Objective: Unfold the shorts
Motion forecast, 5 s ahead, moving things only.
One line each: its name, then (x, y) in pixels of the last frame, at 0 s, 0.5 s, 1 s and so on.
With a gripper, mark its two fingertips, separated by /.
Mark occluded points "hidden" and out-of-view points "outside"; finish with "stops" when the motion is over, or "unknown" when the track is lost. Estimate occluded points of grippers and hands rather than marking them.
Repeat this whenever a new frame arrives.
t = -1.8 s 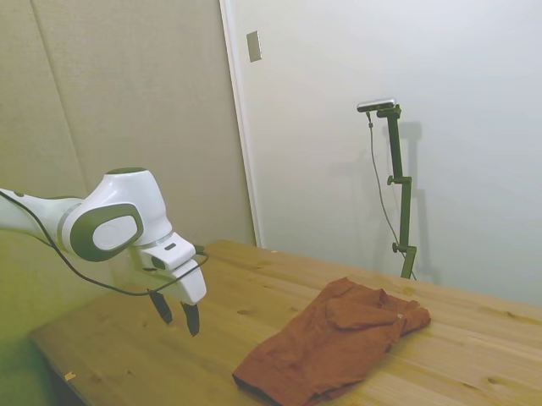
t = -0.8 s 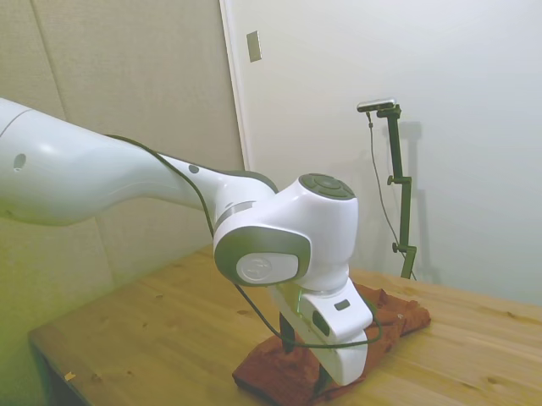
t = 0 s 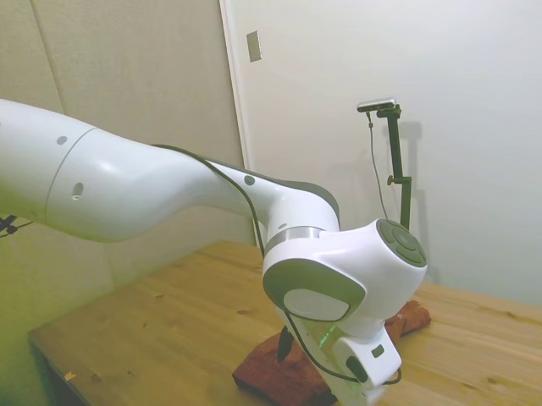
rust-red shorts: (328, 342) (328, 342) (327, 342) (327, 342) (326, 343) (325, 343) (315, 340) (303, 339) (297, 339) stops
gripper: (312, 404)/(284, 361) (308, 398)/(281, 358) (306, 394)/(284, 362) (302, 386)/(290, 369) (302, 373)/(301, 372) (280, 319)/(280, 319) (250, 303)/(250, 303) (213, 303)/(213, 303) (204, 310)/(196, 306) (252, 288)/(235, 278) (329, 321)/(308, 297)

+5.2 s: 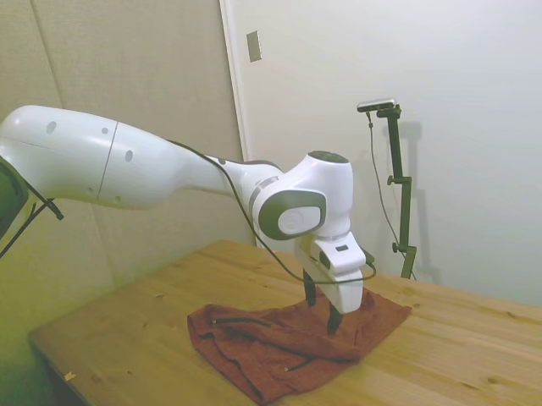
gripper: (334, 337)/(318, 311) (348, 369)/(337, 338) (354, 365)/(337, 335) (350, 371)/(333, 340) (355, 370)/(337, 338) (356, 369)/(340, 341) (353, 363)/(344, 348) (350, 354)/(349, 352) (358, 346)/(358, 346) (340, 299)/(340, 299) (313, 272)/(313, 272)

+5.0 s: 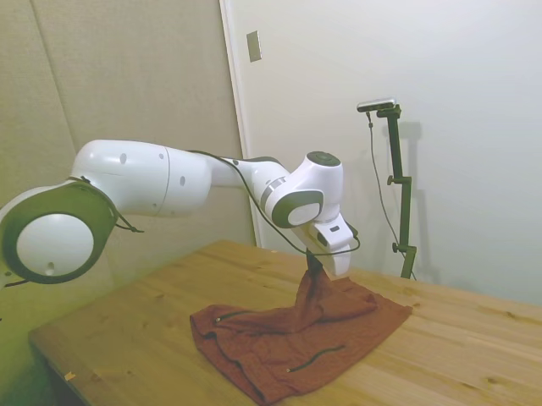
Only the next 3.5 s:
gripper: (315, 274)/(315, 274) (289, 258)/(289, 258) (274, 251)/(274, 251) (270, 255)/(270, 255) (275, 256)/(270, 250) (323, 266)/(310, 257) (312, 264)/(293, 256) (294, 283)/(271, 273)

